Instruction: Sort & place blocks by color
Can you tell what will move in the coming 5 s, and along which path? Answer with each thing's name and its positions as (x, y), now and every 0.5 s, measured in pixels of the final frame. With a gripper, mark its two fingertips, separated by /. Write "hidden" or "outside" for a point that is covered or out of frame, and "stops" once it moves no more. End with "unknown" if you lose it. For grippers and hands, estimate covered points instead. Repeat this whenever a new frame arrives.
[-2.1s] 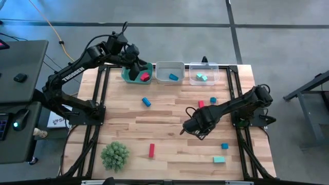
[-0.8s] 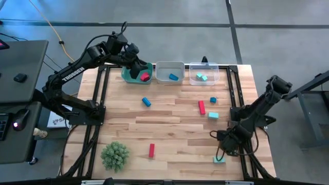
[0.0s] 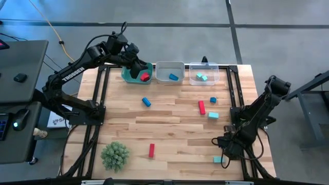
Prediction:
blue cube: hidden hidden hidden hidden hidden (204, 134) (186, 107) (179, 76) (179, 55) (177, 55) (172, 62)
robot's right gripper: (227, 149)/(226, 142) (227, 149)/(226, 142) (227, 150)/(226, 143) (226, 149)/(226, 145) (224, 150)/(223, 146) (205, 140)/(205, 136) (185, 111)/(186, 108) (176, 77)/(178, 75) (179, 56)/(181, 53) (174, 54)/(177, 52) (173, 67)/(175, 65)

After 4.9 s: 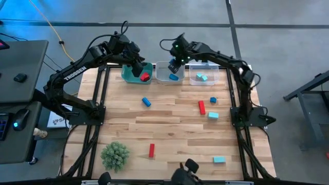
blue cube: (172, 62) hidden hidden hidden hidden (177, 79) hidden hidden (177, 79) stops
robot's right gripper: (172, 65)/(174, 62) (173, 73)/(175, 71) (173, 78)/(175, 76) (173, 78)/(176, 75) (173, 78)/(175, 75) (171, 78)/(175, 75) (176, 78)/(180, 74) (178, 85)/(182, 79) (193, 89)/(198, 84) (202, 97)/(209, 95) (201, 106)/(207, 105)

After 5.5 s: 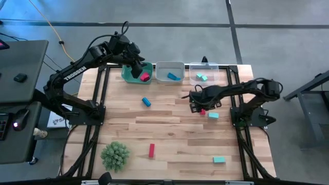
long red block: (202, 107) (202, 107) (202, 107) (185, 97) (173, 82) (168, 77) (168, 77) hidden hidden hidden hidden
robot's left gripper: (145, 61)/(146, 64) (145, 61)/(146, 64) (145, 61)/(146, 64) (145, 62)/(147, 64) (145, 62)/(147, 63) (149, 67)/(151, 67) (162, 74)/(165, 75) (167, 74)/(169, 75) (170, 75)/(170, 75) stops
robot's right gripper: (200, 110)/(206, 109) (199, 113)/(205, 111) (200, 112)/(203, 112) (186, 103)/(188, 102) (175, 88)/(177, 86) (172, 82)/(173, 78) (171, 81)/(172, 78) (171, 81)/(172, 78) (171, 80)/(172, 76) (172, 79)/(173, 74) (171, 79)/(173, 74)

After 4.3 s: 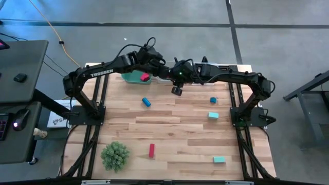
long red block: hidden hidden hidden hidden (168, 76) hidden hidden (144, 73) (144, 74) (143, 73) (135, 73)
robot's left gripper: (170, 75)/(170, 75) (171, 75)/(171, 75) (170, 75)/(170, 75) (169, 74)/(169, 74) (167, 73)/(167, 73) (154, 66)/(154, 66) (145, 66)/(145, 66) (145, 69)/(145, 69) (144, 69)/(145, 70) (143, 67)/(145, 69) (141, 62)/(143, 64)
robot's right gripper: (172, 79)/(173, 76) (172, 78)/(173, 74) (171, 79)/(173, 75) (171, 79)/(174, 75) (172, 78)/(174, 73) (172, 76)/(175, 72) (170, 75)/(173, 71) (170, 74)/(173, 70) (180, 82)/(183, 79) (191, 90)/(194, 86) (197, 99)/(201, 95)

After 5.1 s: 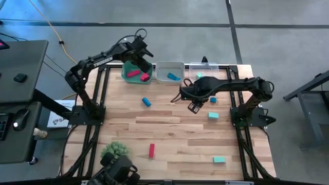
robot's left gripper: (141, 62)/(143, 63) (142, 61)/(144, 63) (143, 62)/(145, 63) (145, 65)/(147, 66) (147, 67)/(149, 68) stops
robot's right gripper: (199, 101)/(202, 97) (214, 111)/(216, 107) (218, 113)/(221, 109) (216, 121)/(218, 117) (215, 117)/(216, 112) (212, 121)/(214, 115) (213, 119)/(214, 112) (214, 119)/(215, 112) (210, 118)/(211, 115) (191, 100)/(193, 97) (195, 76)/(197, 73)

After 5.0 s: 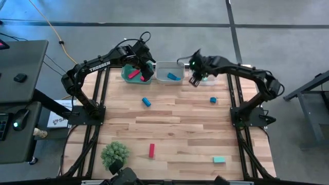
robot's left gripper: (147, 67)/(149, 69) (147, 67)/(149, 68) (147, 67)/(149, 68) (147, 67)/(149, 68) (147, 66)/(150, 69) (150, 70)/(152, 74) (149, 82)/(148, 86) (150, 91)/(148, 96) (145, 99)/(142, 103) (147, 101)/(143, 104) (148, 101)/(145, 104)
robot's right gripper: (195, 76)/(197, 73) (202, 66)/(205, 64) (206, 73)/(208, 71) (207, 75)/(209, 72) (206, 75)/(210, 71) (205, 71)/(209, 67) (198, 57)/(203, 54) (191, 58)/(196, 55) (189, 62)/(194, 58) stops

